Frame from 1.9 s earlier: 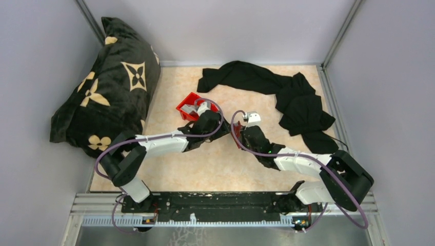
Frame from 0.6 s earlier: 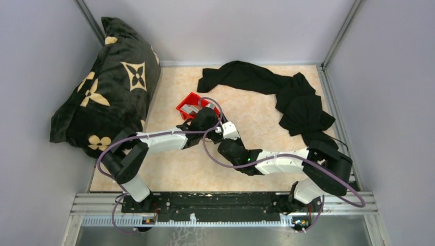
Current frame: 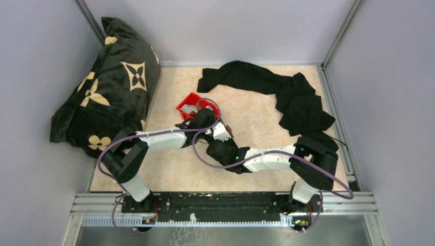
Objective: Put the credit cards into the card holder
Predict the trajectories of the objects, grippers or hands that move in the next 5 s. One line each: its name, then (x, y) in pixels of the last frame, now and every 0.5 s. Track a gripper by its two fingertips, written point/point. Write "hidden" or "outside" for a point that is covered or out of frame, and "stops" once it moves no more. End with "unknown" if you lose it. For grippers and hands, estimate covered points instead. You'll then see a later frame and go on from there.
dark red card holder: (226, 135) (225, 136) (225, 140) hidden (225, 144) (229, 144) (233, 145) (228, 148) (224, 147) (222, 147) (224, 142)
robot's left gripper: (224, 141)/(233, 137) (219, 143)/(226, 139) (222, 141)/(224, 140) (223, 144)/(224, 144) (219, 145)/(221, 144) (223, 144)/(224, 144) (231, 144)/(232, 144) (227, 147)/(227, 148) (221, 145)/(221, 146) (220, 144)/(220, 144) (216, 131)/(217, 134)
robot's right gripper: (229, 143)/(230, 142) (225, 144)/(227, 143) (223, 146)/(225, 145) (224, 155)/(231, 151) (233, 145)/(241, 142) (238, 132)/(247, 131) (236, 130)/(246, 128) (233, 135)/(243, 132) (227, 140)/(236, 134) (225, 141)/(226, 141) (228, 139)/(228, 139)

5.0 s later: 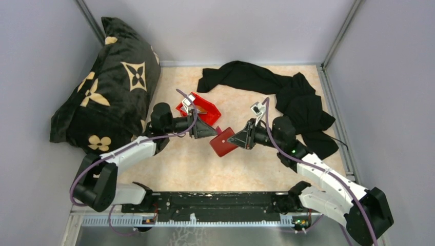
dark red card holder: (224, 142) (229, 130) (235, 125) (234, 123) (233, 119) (235, 121) (239, 129) (238, 139) stops
robot's left gripper: (216, 131)/(217, 133) (207, 134)/(207, 133) (218, 140)/(219, 135) (227, 129)/(228, 127) (230, 122)/(231, 122) (232, 123)/(232, 123) (236, 129)/(237, 129) (234, 141)/(235, 141) (231, 143)/(236, 143) (226, 136)/(235, 137) (218, 136)/(228, 136)
robot's right gripper: (228, 138)/(229, 137) (235, 125)/(236, 125) (240, 121)/(241, 121) (238, 120)/(239, 121) (237, 117)/(238, 117) (239, 119)/(240, 119) (247, 131)/(254, 132) (252, 131)/(261, 131) (249, 138)/(258, 137) (244, 136)/(253, 134) (243, 133)/(250, 131)

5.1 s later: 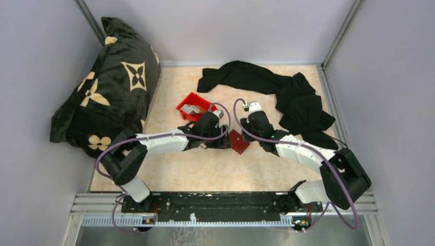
robot's left gripper: (221, 145)/(231, 145) (222, 146)/(232, 146) (221, 141)/(230, 140) (221, 139)/(230, 138) (221, 136)/(229, 135) (221, 136)/(230, 135) (218, 140)/(228, 139) (222, 144)/(231, 142) stops
robot's right gripper: (243, 132)/(249, 131) (242, 134)/(248, 132) (243, 134)/(247, 133) (241, 132)/(245, 131) (241, 132)/(244, 131) (243, 131)/(244, 131) (243, 131)/(244, 131) (240, 133)/(240, 133) (237, 135)/(237, 135) stops

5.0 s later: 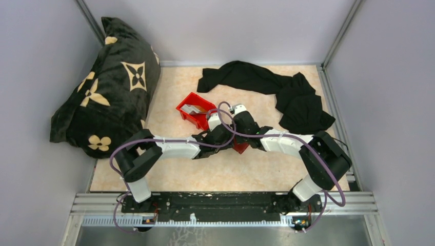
dark red card holder: (238, 142) (238, 142) (239, 143) (241, 144) (241, 144) (241, 144) (240, 145) (238, 145) (237, 145) (239, 150) (242, 153)
robot's left gripper: (224, 143)/(233, 141) (224, 142)/(233, 141) (225, 142)/(233, 140) (226, 142)/(235, 140) (227, 141)/(236, 140) (229, 141)/(236, 140) (230, 141)/(235, 140) (230, 140)/(233, 139) (230, 140)/(232, 139) (234, 143)/(236, 143) (226, 145)/(235, 143)
robot's right gripper: (237, 135)/(237, 135) (236, 136)/(237, 136) (237, 136)/(237, 136) (241, 138)/(241, 138) (242, 138)/(242, 138) (242, 138)/(242, 138) (241, 139)/(241, 139) (239, 137)/(239, 137) (237, 136)/(239, 137) (239, 140)/(245, 142) (249, 143)/(256, 144)

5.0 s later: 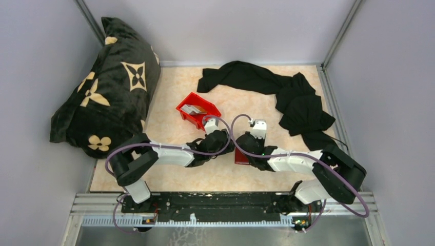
robot's left gripper: (225, 145)/(234, 143) (220, 150)/(229, 148) (224, 153)/(232, 152) (227, 153)/(234, 152) (229, 153)/(236, 152) (230, 154)/(237, 153) stops

